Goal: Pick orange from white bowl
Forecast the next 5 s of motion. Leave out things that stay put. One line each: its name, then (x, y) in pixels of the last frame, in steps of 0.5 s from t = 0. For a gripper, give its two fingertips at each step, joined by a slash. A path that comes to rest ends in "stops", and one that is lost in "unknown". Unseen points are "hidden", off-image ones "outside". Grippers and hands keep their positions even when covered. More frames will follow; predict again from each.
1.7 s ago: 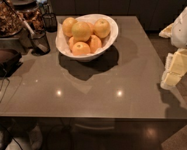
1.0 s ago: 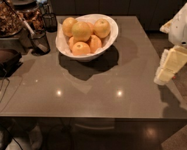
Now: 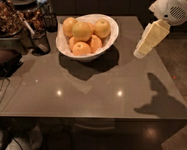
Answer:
large greenish orange: (81, 31) (81, 31) (81, 31) (81, 31) (82, 31) (82, 31) (82, 31) (81, 31) (73, 36) (66, 41) (66, 41)
white robot gripper with yellow fingers: (138, 56)/(150, 9) (124, 51)/(136, 7) (110, 47)/(122, 5) (102, 46)/(115, 5) (98, 44)/(109, 5) (96, 41)/(105, 5) (94, 38)/(100, 4) (92, 38)/(98, 4) (91, 35)/(98, 2) (90, 34)/(98, 2) (92, 35)/(99, 2)

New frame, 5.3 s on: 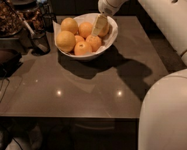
white robot gripper with yellow fingers: (94, 35)/(100, 3) (94, 33)/(99, 4) (94, 32)/(98, 6) (96, 34)/(99, 8) (97, 35)/(99, 10) (97, 35)/(99, 11) (96, 35)/(97, 13) (98, 36)/(99, 15) (98, 35)/(99, 18) (98, 35)/(99, 19) (97, 34)/(97, 17)

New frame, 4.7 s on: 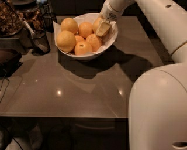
yellow-orange orange: (101, 27) (99, 25) (98, 24) (94, 21) (91, 22) (88, 27) (82, 30) stops
white robot gripper with yellow fingers: (98, 35)/(99, 19) (96, 33)/(96, 17) (95, 32)/(94, 15) (92, 28)/(90, 12) (91, 20)/(89, 11) (92, 14)/(89, 12) (92, 15)/(88, 12) (91, 17)/(89, 10) (90, 23)/(90, 4) (89, 27)/(93, 2) (88, 31)/(96, 1)

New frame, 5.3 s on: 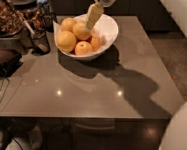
yellow-orange orange: (82, 30) (82, 30) (82, 30) (82, 30) (82, 30) (82, 30) (82, 30) (82, 30) (82, 30) (82, 28) (80, 26)
white robot gripper with yellow fingers: (87, 30)/(95, 1) (85, 28)/(91, 3) (85, 29)/(90, 5) (83, 33)/(88, 8) (82, 36)/(89, 10) (83, 38)/(89, 13) (83, 39)/(89, 14) (82, 38)/(87, 17) (82, 38)/(85, 20) (81, 36)/(84, 19) (79, 33)/(82, 17)

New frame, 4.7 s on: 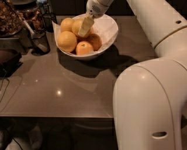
white robot gripper with yellow fingers: (81, 35)/(84, 19) (79, 32)/(82, 17) (78, 31)/(81, 16) (78, 27)/(80, 16) (81, 19)/(79, 16) (80, 19)/(78, 16) (79, 23)/(79, 14) (77, 29)/(82, 6) (77, 33)/(84, 1) (78, 33)/(85, 2) (80, 29)/(86, 6)

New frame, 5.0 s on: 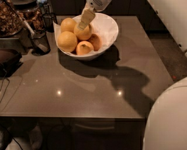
yellow-orange orange: (83, 30) (83, 30) (83, 30) (83, 30) (83, 30) (83, 30) (83, 30) (83, 30) (82, 28) (80, 25) (78, 22)
white robot gripper with yellow fingers: (80, 29)/(86, 6) (83, 30)/(87, 7) (85, 31)/(89, 8) (84, 34)/(87, 11) (83, 36)/(86, 12) (82, 38)/(85, 13) (81, 38)/(85, 15) (81, 38)/(84, 18) (79, 35)/(83, 19) (77, 32)/(81, 16) (75, 29)/(78, 13)

